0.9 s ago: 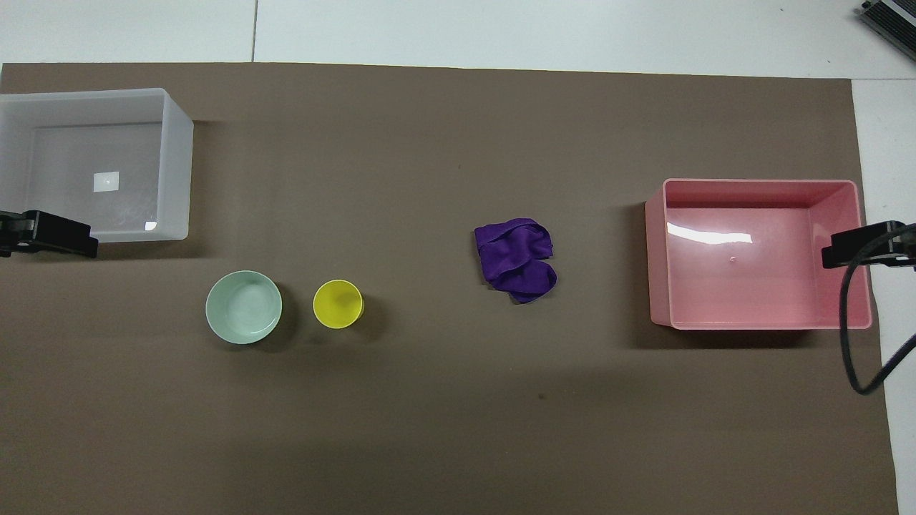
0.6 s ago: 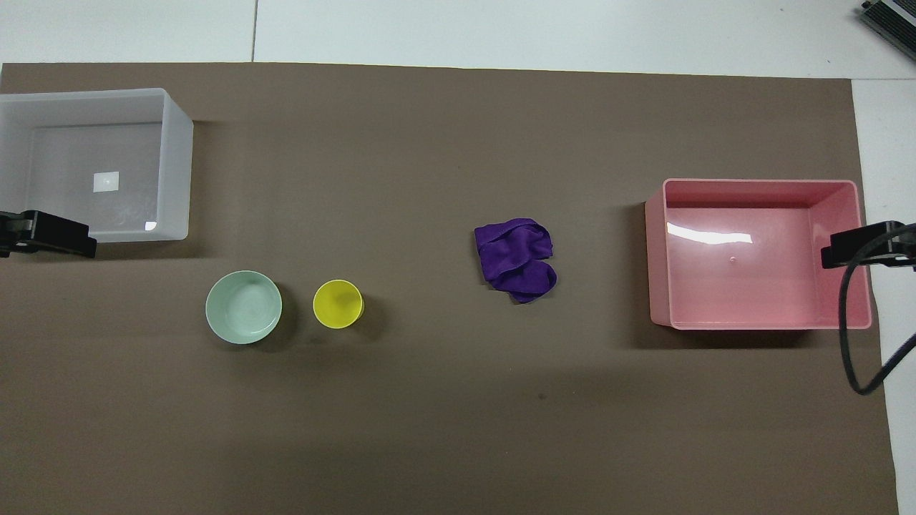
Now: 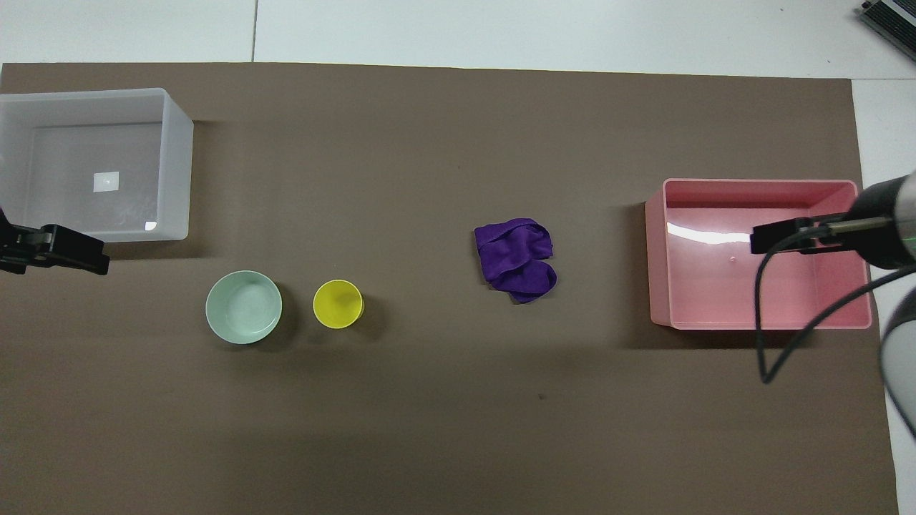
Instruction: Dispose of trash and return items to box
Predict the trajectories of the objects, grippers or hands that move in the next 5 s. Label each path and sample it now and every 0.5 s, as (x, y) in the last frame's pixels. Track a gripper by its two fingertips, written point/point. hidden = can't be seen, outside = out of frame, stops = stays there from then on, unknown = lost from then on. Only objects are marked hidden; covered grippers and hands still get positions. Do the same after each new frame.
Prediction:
mint green bowl: (243, 306) (243, 306) (243, 306) (243, 306) (246, 318) (199, 282) (114, 214) (87, 181) (109, 181) stops
purple cloth: (515, 259) (515, 259) (515, 259) (515, 259) (536, 256) (653, 240) (709, 253) (729, 259) (721, 260) stops
robot's left gripper: (102, 266)/(25, 267) (174, 300)/(110, 298) (235, 322)/(181, 322) (238, 324)/(210, 326) (220, 321)/(218, 321) (166, 282)/(164, 282) (63, 206)/(61, 206) (58, 173)/(56, 173) (87, 181)/(73, 179) (80, 167)/(25, 161) (191, 211)/(132, 203)
robot's right gripper: (823, 237)/(745, 242) (614, 216)/(555, 221) (533, 240)/(484, 244) (518, 249)/(506, 250) (538, 248)/(533, 247) (671, 221)/(665, 220) (760, 232)/(754, 231) (746, 249)/(728, 249) (772, 232)/(714, 230) (791, 233)/(723, 225) (869, 247)/(788, 235)

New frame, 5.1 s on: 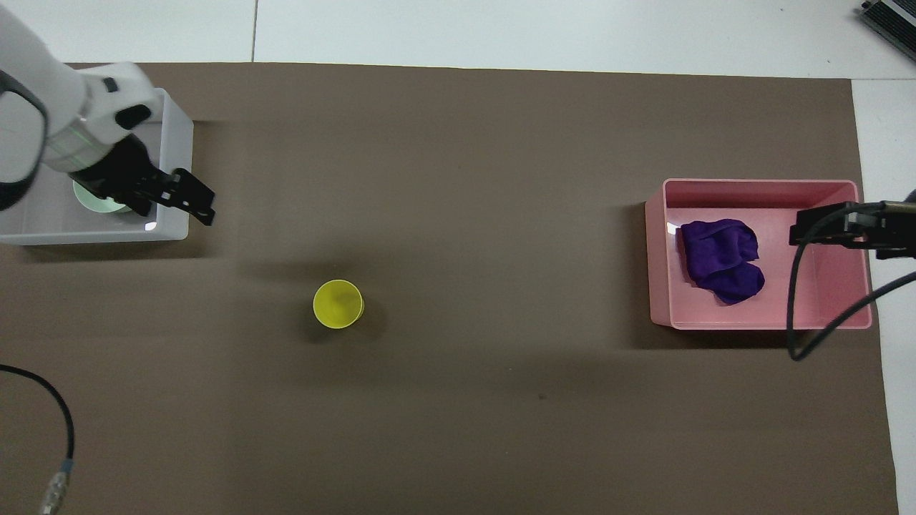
yellow cup: (338, 303) (338, 303) (338, 303) (341, 316) (269, 281) (156, 240) (81, 171) (81, 172) (98, 179) (96, 169) (96, 170)
robot's left gripper: (216, 221)/(157, 213) (322, 299)/(271, 290) (339, 314)/(302, 306) (322, 310)/(320, 309) (287, 283)/(285, 283) (133, 233)/(131, 232) (46, 156)/(45, 155) (55, 159)/(53, 158) (79, 175)/(61, 162) (95, 170)/(48, 138) (104, 177)/(47, 156)
robot's right gripper: (883, 249)/(800, 236) (903, 265)/(818, 255) (898, 269)/(815, 260) (894, 270)/(811, 261) (895, 258)/(812, 249) (892, 257)/(808, 249) stops

